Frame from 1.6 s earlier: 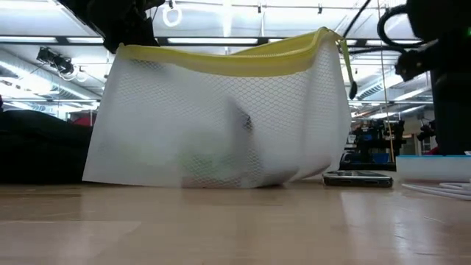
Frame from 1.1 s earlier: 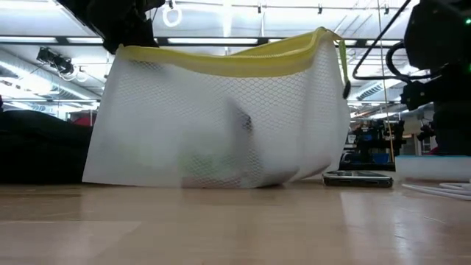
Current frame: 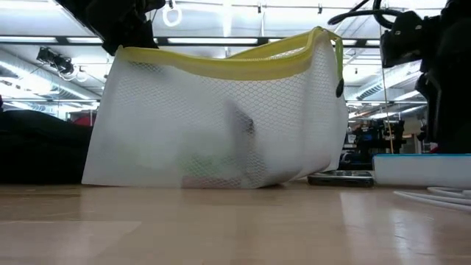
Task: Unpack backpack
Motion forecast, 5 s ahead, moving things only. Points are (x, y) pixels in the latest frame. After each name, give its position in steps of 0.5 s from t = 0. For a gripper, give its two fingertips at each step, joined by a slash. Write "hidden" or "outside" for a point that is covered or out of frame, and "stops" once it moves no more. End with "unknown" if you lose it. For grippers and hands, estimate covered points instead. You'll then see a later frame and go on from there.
white mesh pouch with yellow zipper: (218, 116) (217, 116) (216, 116) (216, 116) (215, 116) (214, 116) (212, 117) (204, 118) (194, 119) (186, 121) (186, 121)
white and blue weekly pill organizer: (442, 170) (442, 170) (442, 170) (439, 171) (443, 171) (447, 172) (444, 172) (410, 169) (378, 153) (347, 138) (340, 131)
black smartphone: (341, 179) (341, 179) (341, 179) (336, 179) (336, 179) (336, 179) (329, 178) (298, 176) (284, 175) (280, 174) (280, 174)
coiled white cable: (443, 199) (443, 199) (443, 199) (442, 200) (447, 202) (452, 204) (456, 205) (452, 206) stops
right gripper: (470, 169)/(439, 163) outside outside outside outside outside outside outside outside (400, 106)/(406, 138) (376, 81)/(383, 123)

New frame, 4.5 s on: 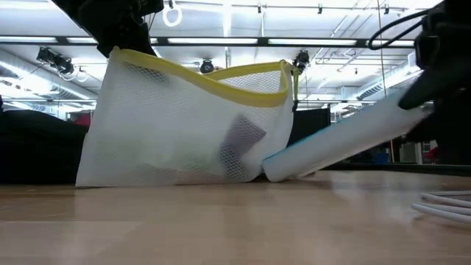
white and blue weekly pill organizer: (347, 138) (340, 131) (337, 126) (335, 124) (328, 121) (326, 117) (324, 117) (319, 119) (309, 120) hidden (257, 3)
right gripper: (400, 106)/(406, 138) (376, 81)/(383, 123) (360, 71)/(370, 120) (340, 69)/(358, 122) (329, 77)/(348, 119) (333, 61)/(350, 112) (330, 64)/(346, 113) (326, 73)/(344, 113) (327, 79)/(352, 107) outside outside

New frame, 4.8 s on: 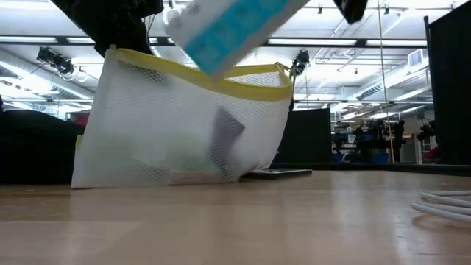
white mesh pouch with yellow zipper: (181, 121) (183, 121) (183, 121) (186, 118) (194, 118) (195, 119) stops
white and blue weekly pill organizer: (258, 4) (256, 3) (244, 59) (231, 50) (195, 75) (209, 90) (223, 106) (234, 118) (233, 121) (231, 124) (229, 126)
left gripper: (162, 85)/(166, 82) (163, 85)/(167, 82) (166, 83)/(170, 80) (179, 69)/(183, 66) (174, 65)/(178, 62) (176, 66)/(181, 63) (179, 68)/(183, 65) stops
right gripper: outside outside (258, 32)/(274, 37) (246, 13)/(262, 22) (214, 37)/(234, 44) (248, 50)/(260, 49) (282, 63)/(286, 54) (310, 79)/(306, 64) (311, 113)/(303, 95) (311, 146)/(300, 126) (308, 156)/(298, 139)

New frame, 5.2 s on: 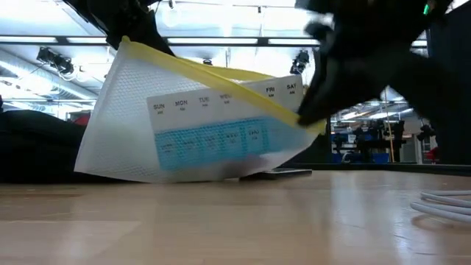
white mesh pouch with yellow zipper: (193, 121) (194, 122) (193, 122) (192, 121) (193, 120) (200, 115) (201, 114) (201, 115) (200, 116) (200, 117) (199, 108)
white and blue weekly pill organizer: (227, 124) (230, 125) (230, 125) (227, 127) (224, 129) (220, 130) (223, 131) (222, 133) (222, 135) (221, 135) (202, 115)
left gripper: (180, 71)/(184, 68) (183, 69)/(187, 66) (182, 70)/(186, 67) (181, 70)/(185, 67) (181, 69)/(186, 66) (186, 62)/(191, 59) (190, 54)/(193, 51) (188, 57)/(192, 54) (187, 59)/(191, 56) (186, 60)/(190, 57) (180, 46)/(185, 43)
right gripper: (300, 124)/(298, 114) (287, 54)/(284, 50) (322, 131)/(309, 119) (305, 140)/(298, 129) (290, 131)/(291, 124) (285, 71)/(293, 70) (295, 69)/(299, 69) (330, 76)/(325, 73) (340, 93)/(338, 95) (314, 122)/(326, 131) (283, 91)/(294, 95)

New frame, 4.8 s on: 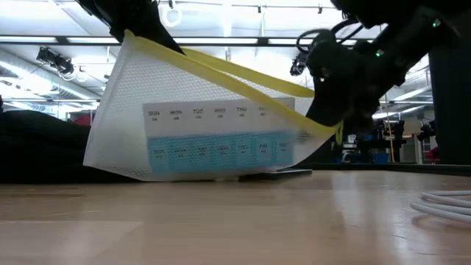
white mesh pouch with yellow zipper: (199, 117) (199, 94) (210, 79) (218, 67) (213, 73) (210, 79) (208, 84) (209, 84) (210, 87) (212, 90) (182, 89)
white and blue weekly pill organizer: (219, 136) (177, 84) (184, 68) (192, 63) (199, 79) (206, 91) (212, 102) (213, 102) (216, 103) (219, 105) (156, 103)
left gripper: (185, 61)/(189, 58) (174, 24)/(178, 21) outside outside outside outside outside outside outside outside outside
right gripper: (300, 138)/(313, 140) (258, 22)/(265, 28) outside outside outside outside (226, 0)/(232, 0) (225, 0)/(231, 1) (219, 1)/(225, 4) (215, 1)/(221, 6) (238, 15)/(243, 19)

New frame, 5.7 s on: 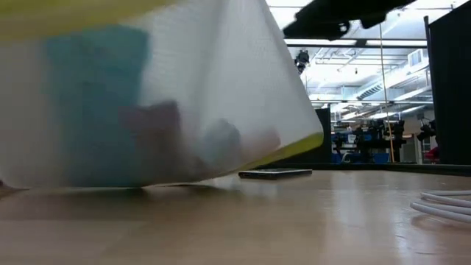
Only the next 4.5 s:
white mesh pouch with yellow zipper: (140, 88) (131, 90) (131, 90) (128, 93) (121, 96) (124, 90) (129, 85) (134, 79) (134, 78) (130, 80)
white and blue weekly pill organizer: (68, 99) (79, 110) (72, 112) (54, 119) (29, 128) (17, 116) (15, 103) (12, 90) (17, 87) (26, 91)
right gripper: (271, 34)/(275, 37) outside outside outside (258, 26)/(262, 31) outside outside outside outside outside

